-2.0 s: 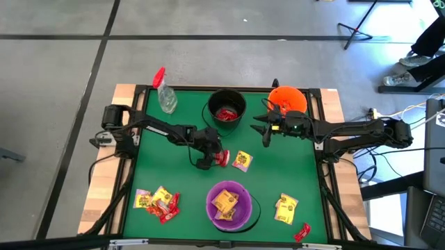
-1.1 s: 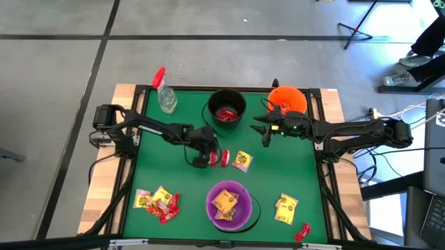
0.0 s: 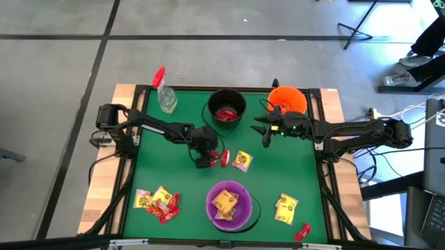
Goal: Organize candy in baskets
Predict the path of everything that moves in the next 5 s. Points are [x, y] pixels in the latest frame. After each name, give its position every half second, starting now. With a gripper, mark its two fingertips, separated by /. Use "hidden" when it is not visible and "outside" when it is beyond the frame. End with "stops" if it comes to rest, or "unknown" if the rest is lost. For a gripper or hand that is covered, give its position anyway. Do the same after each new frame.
red wrapped candy: [213, 158] [215, 156] [218, 144] [221, 116] [223, 103] [220, 112] stops
robot's left gripper: [214, 151]/[214, 159] [215, 154]/[215, 154] [217, 145]/[217, 145] [224, 100]/[224, 101] [222, 93]/[225, 99] [214, 90]/[219, 99] [210, 108]/[213, 116] [211, 114]/[214, 123] stops
robot's right gripper: [251, 126]/[254, 119] [251, 126]/[254, 119] [251, 126]/[254, 119] [251, 126]/[254, 119] [251, 125]/[254, 118] [251, 120]/[255, 114] [250, 120]/[254, 113] [249, 122]/[252, 115] [248, 129]/[249, 121] [250, 143]/[250, 135] [262, 179]/[259, 170]

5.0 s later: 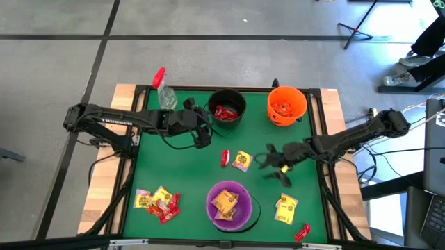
red wrapped candy: [302, 232] [302, 232] [302, 232] [302, 232] [301, 231] hidden hidden [264, 148] [249, 132] [234, 117] [228, 111]
robot's right gripper: [262, 179]/[259, 170] [284, 204]/[279, 195] [297, 228]/[292, 219] [305, 240]/[298, 225] [301, 230]/[297, 219] [302, 225]/[300, 220] [298, 209]/[296, 205] [260, 152]/[261, 147] [234, 116]/[234, 111] [228, 102]/[228, 98] [234, 99]/[236, 89]

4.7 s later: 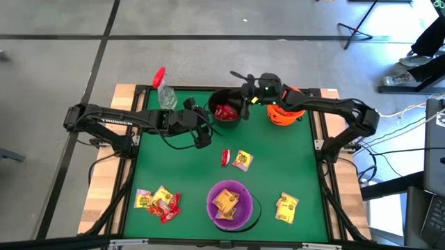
yellow and purple candy packet: [243, 161] [243, 161] [243, 161] [243, 161] [243, 161] [243, 160] [243, 158] [242, 165] [239, 187] [234, 203] [234, 204]
robot's left gripper: [211, 114]/[215, 123] [211, 114]/[215, 123] [214, 120]/[216, 130] [216, 119]/[218, 129] [217, 119]/[220, 128] [217, 119]/[220, 128] [217, 119]/[220, 128] [217, 118]/[220, 127] [219, 116]/[222, 125] [219, 116]/[222, 125] [209, 123]/[212, 131]
robot's right gripper: [228, 100]/[229, 93] [239, 112]/[240, 101] [249, 150]/[248, 139] [245, 155]/[246, 146] [244, 161]/[244, 152] [243, 160]/[243, 157] [245, 155]/[245, 155] [245, 162]/[245, 162] [240, 184]/[240, 184] [235, 192]/[231, 185] [232, 168]/[229, 160]

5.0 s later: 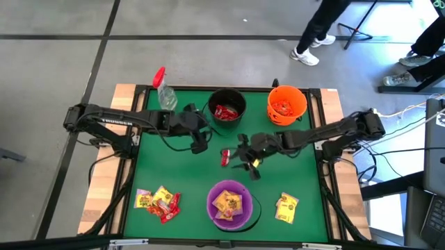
red and white wrapped candy: [225, 158] [225, 158] [225, 158] [225, 158] [225, 159] [223, 158] [220, 138] [225, 110] [230, 108] stops
robot's left gripper: [209, 123]/[212, 131] [202, 129]/[204, 137] [198, 132]/[200, 140] [198, 132]/[200, 140] [198, 132]/[200, 140] [198, 132]/[200, 140] [198, 132]/[200, 139] [198, 133]/[201, 140] [199, 142]/[199, 150] [184, 166]/[182, 175] [163, 185]/[161, 194]
robot's right gripper: [232, 168]/[229, 160] [230, 157]/[229, 150] [227, 155]/[227, 148] [228, 151]/[228, 144] [227, 156]/[227, 150] [225, 154]/[225, 153] [221, 136]/[221, 135] [232, 96]/[232, 95] [232, 104]/[234, 98] [232, 119]/[232, 114] [237, 132]/[237, 128]

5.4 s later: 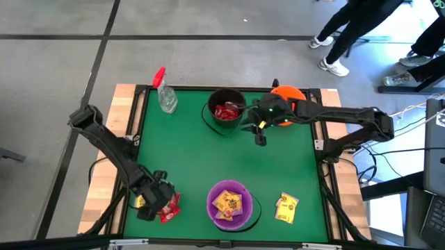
orange and white wrapped candy: [163, 206] hidden hidden hidden hidden hidden hidden [221, 129] [234, 126] stops
red wrapped candy: [174, 202] [174, 202] [175, 201] [177, 200] [180, 198] stops
robot's left gripper: [162, 196]/[158, 205] [162, 200]/[158, 209] [164, 198]/[161, 207] [164, 200]/[162, 205] [167, 199]/[167, 199] [182, 167]/[182, 167] [202, 142]/[202, 142] [218, 130]/[218, 130] [230, 128]/[230, 128] stops
robot's right gripper: [241, 130]/[241, 125] [242, 130]/[242, 125] [242, 131]/[242, 126] [242, 131]/[242, 126] [242, 131]/[242, 126] [242, 131]/[242, 126] [239, 142]/[239, 137] [244, 133]/[244, 128] [234, 134]/[235, 119] [233, 133]/[234, 121] [233, 131]/[233, 126]

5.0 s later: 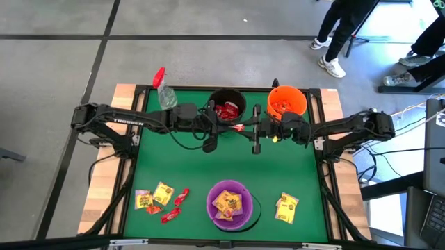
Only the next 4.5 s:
orange and white wrapped candy: [237, 126] [245, 115] [270, 101] [281, 103] [280, 108] stops
robot's left gripper: [233, 126]/[233, 128] [220, 114]/[221, 123] [204, 118]/[205, 126] [204, 119]/[205, 127] [190, 139]/[190, 146] [167, 182]/[166, 189] [157, 200]/[157, 208] [154, 201]/[153, 213] stops
robot's right gripper: [233, 131]/[233, 126] [235, 125]/[236, 120] [268, 99]/[271, 96] [284, 97]/[288, 94] [279, 99]/[286, 94] [274, 98]/[281, 93] [274, 99]/[280, 93] [273, 102]/[279, 96] stops

